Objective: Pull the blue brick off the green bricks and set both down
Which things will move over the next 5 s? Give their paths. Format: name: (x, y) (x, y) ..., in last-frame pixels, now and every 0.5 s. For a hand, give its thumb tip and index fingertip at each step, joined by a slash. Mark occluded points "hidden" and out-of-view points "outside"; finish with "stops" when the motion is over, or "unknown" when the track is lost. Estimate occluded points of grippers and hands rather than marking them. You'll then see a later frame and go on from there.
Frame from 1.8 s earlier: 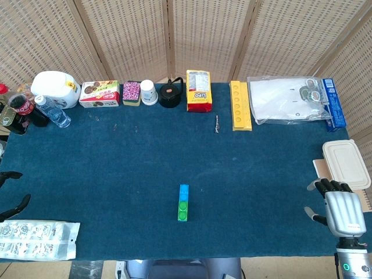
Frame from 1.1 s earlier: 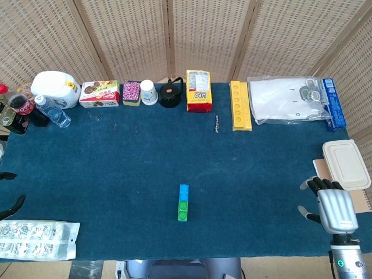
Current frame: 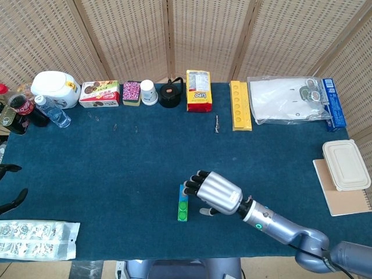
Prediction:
long blue brick: (183, 203) (183, 203) (183, 203) (183, 203) (183, 203) (183, 203) (185, 202) (183, 200) (186, 187) (194, 170) (197, 165)
green bricks: (183, 211) (183, 211) hidden hidden (183, 211) (183, 211) hidden (184, 204) (194, 189) (208, 169) (211, 161)
left robot hand: (27, 189)/(22, 168) (27, 188)/(22, 167) (26, 189)/(21, 168) (26, 189)/(21, 168) (27, 189)/(22, 167) (25, 189)/(20, 169) (21, 191)/(16, 170) (31, 192)/(27, 171) (65, 192)/(66, 168) (108, 191)/(111, 162) (141, 185)/(144, 156)
right robot hand: (201, 211)/(184, 193) (178, 213)/(159, 209) (179, 214)/(161, 211) (181, 215)/(165, 211) (183, 214)/(169, 210) (183, 215)/(169, 212) (185, 216)/(171, 213) (188, 212)/(171, 202) (194, 196)/(187, 180) (201, 178)/(207, 160) (203, 170)/(210, 151)

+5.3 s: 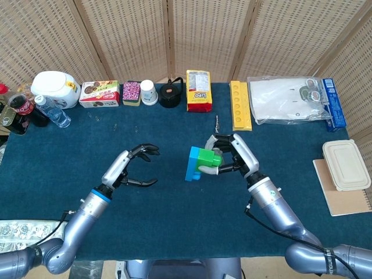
long blue brick: (193, 164) (180, 166) (174, 169) (175, 168) (172, 169) (173, 168) (174, 167) (158, 157) (142, 159) (117, 165) (94, 174)
green bricks: (208, 159) (194, 163) (188, 165) (189, 165) (187, 169) (188, 169) (190, 168) (194, 170) (202, 169) (213, 175) (226, 186)
left robot hand: (157, 180)/(159, 153) (178, 188)/(177, 158) (187, 182)/(182, 159) (188, 181)/(183, 160) (185, 184)/(184, 162) (182, 183)/(184, 160) (181, 180)/(185, 159) (175, 173)/(175, 165) (161, 172)/(159, 163) (136, 174)/(132, 166) (114, 180)/(106, 173)
right robot hand: (199, 168)/(208, 149) (186, 171)/(194, 152) (180, 174)/(188, 155) (181, 174)/(189, 155) (179, 179)/(187, 159) (180, 179)/(187, 160) (182, 177)/(189, 159) (186, 178)/(193, 159) (195, 178)/(202, 160) (210, 183)/(213, 167) (228, 192)/(224, 179)

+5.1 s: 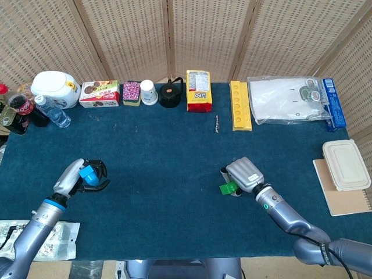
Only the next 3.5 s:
long blue brick: (90, 176) (90, 175) (103, 175) (123, 178) (136, 180) (134, 176) stops
green bricks: (229, 188) (222, 188) stops
left robot hand: (109, 181)/(101, 175) (106, 179)/(99, 172) (106, 179)/(104, 167) (114, 181)/(118, 165) (127, 183)/(134, 160) (120, 179)/(126, 140) (74, 186)/(70, 146) (35, 200)/(21, 161)
right robot hand: (231, 194)/(227, 181) (238, 191)/(224, 165) (244, 182)/(228, 149) (248, 176)/(233, 140) (249, 176)/(235, 138) (254, 171)/(243, 136) (278, 171)/(275, 143) (299, 187)/(301, 162)

